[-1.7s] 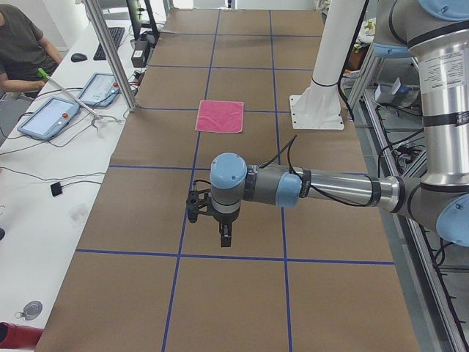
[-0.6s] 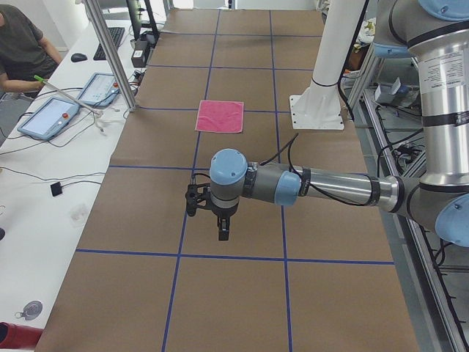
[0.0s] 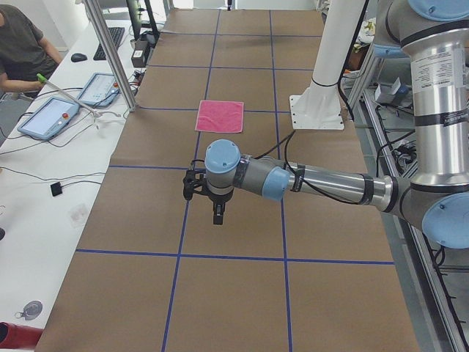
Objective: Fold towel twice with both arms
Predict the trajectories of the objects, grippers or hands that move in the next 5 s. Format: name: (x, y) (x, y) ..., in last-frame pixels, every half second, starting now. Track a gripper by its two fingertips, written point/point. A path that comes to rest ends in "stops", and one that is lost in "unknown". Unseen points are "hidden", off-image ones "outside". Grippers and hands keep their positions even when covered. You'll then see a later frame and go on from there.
robot's left gripper: (218, 219)/(220, 195) (215, 194)/(215, 172) (221, 169)/(218, 150) (224, 146)/(220, 129) stops
robot's right gripper: (230, 12)/(230, 6) (230, 22)/(230, 17) (229, 38)/(232, 34) (226, 57)/(232, 53) (231, 79)/(239, 76) (238, 94)/(245, 90) (240, 100)/(246, 97) (240, 102)/(244, 98) stops

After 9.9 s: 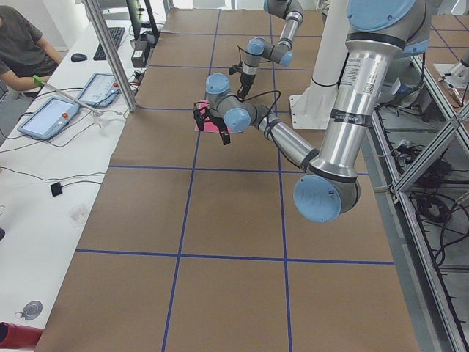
pink and grey towel: (220, 117) (220, 117) (220, 116) (222, 114) (225, 112) (228, 110) (231, 107) stops
robot's left gripper: (225, 144)/(220, 128) (225, 144)/(220, 128) (225, 143)/(220, 127) (224, 140)/(218, 124) (225, 132)/(218, 117) (235, 123)/(226, 109) (245, 120)/(236, 107) (251, 123)/(242, 111) (252, 122)/(245, 112) (251, 124)/(245, 116) (251, 123)/(246, 117)
robot's right gripper: (241, 104)/(242, 103) (241, 103)/(241, 103) (242, 101)/(242, 101) (242, 97)/(242, 97) (243, 92)/(243, 92) (246, 88)/(246, 88) stops

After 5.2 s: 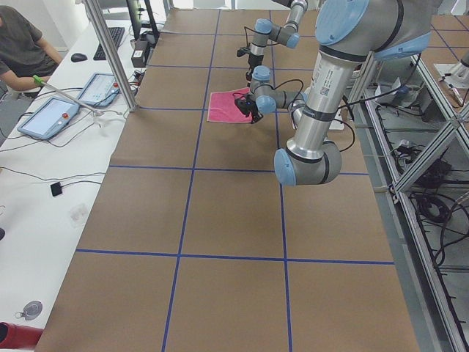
robot's left gripper: (252, 123)/(247, 117) (252, 123)/(248, 118) (252, 122)/(249, 119) (251, 119)/(251, 119) (252, 113)/(252, 113) (253, 108)/(253, 108) (245, 108)/(245, 108) (232, 107)/(232, 107) (223, 107)/(223, 107) (220, 110)/(220, 109) (218, 110)/(217, 110)
robot's right gripper: (249, 87)/(249, 87) (249, 87)/(249, 87) (249, 87)/(249, 87) (249, 87)/(249, 87) (251, 87)/(251, 87) (255, 85)/(255, 85) (246, 84)/(246, 84) (236, 82)/(236, 82) (231, 83)/(231, 83) (227, 85)/(227, 85) (226, 87)/(226, 87)

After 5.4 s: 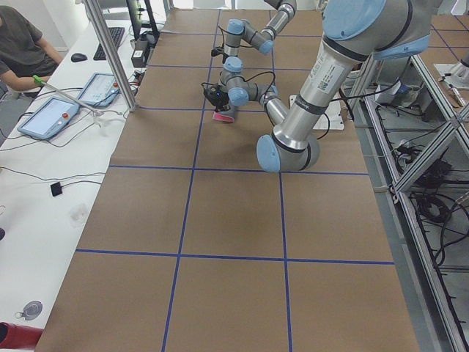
robot's left gripper: (216, 112)/(216, 111) (216, 113)/(216, 113) (217, 115)/(214, 111) (220, 112)/(210, 100) (219, 107)/(209, 94) stops
robot's right gripper: (225, 87)/(225, 87) (225, 87)/(225, 87) (222, 88)/(223, 88) (217, 87)/(224, 83) (223, 81)/(232, 78) (225, 83)/(236, 82) (229, 89)/(240, 88) (231, 92)/(239, 91) (233, 93)/(238, 93) (237, 94)/(237, 93) (242, 96)/(242, 96)

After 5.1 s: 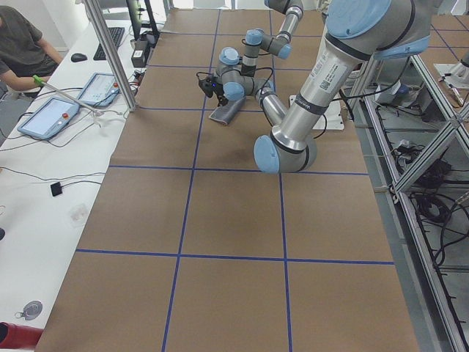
pink and grey towel: (229, 109) (235, 111) (241, 113) (246, 114) stops
robot's left gripper: (218, 106)/(208, 93) (219, 104)/(208, 90) (219, 102)/(209, 88) (219, 101)/(209, 88) (219, 103)/(209, 89) (233, 108)/(223, 94) (255, 118)/(246, 103) (265, 117)/(258, 107) (267, 118)/(261, 109) stops
robot's right gripper: (244, 97)/(244, 97) (254, 103)/(255, 103) (262, 108)/(262, 108) (265, 110)/(265, 110) (257, 105)/(265, 104) (234, 89)/(247, 87) (222, 81)/(234, 79) stops

